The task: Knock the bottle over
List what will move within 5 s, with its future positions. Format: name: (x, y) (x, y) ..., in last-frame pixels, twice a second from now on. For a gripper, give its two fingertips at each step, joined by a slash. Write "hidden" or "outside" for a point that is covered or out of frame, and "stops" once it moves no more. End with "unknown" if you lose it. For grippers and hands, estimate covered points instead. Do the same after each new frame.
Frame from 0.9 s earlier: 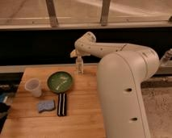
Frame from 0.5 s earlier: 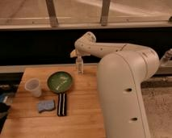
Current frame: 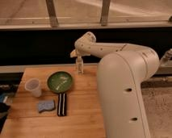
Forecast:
small clear bottle: (80, 65) (80, 65) (80, 65) (80, 65) (80, 62) (81, 63) (83, 67) (85, 72) stops
robot's right gripper: (72, 57)/(87, 55) (72, 57)/(87, 55) (72, 57)/(87, 55) (76, 56)/(83, 55) (77, 51)/(78, 51) (77, 51)/(78, 51) (79, 55)/(82, 55) (80, 59)/(83, 58) (81, 59)/(83, 59) (77, 60)/(87, 58) (74, 60)/(90, 57)

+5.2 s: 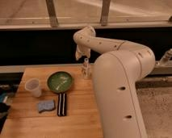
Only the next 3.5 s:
small clear bottle: (86, 69) (85, 69) (85, 69) (85, 69) (84, 68) (84, 68) (84, 68) (82, 68)
robot's right gripper: (74, 60)/(90, 57) (74, 60)/(90, 57) (75, 60)/(89, 57) (79, 59)/(85, 58) (82, 59)/(83, 58) (89, 56)/(90, 55) (97, 64)/(98, 64) (89, 69)/(90, 68)

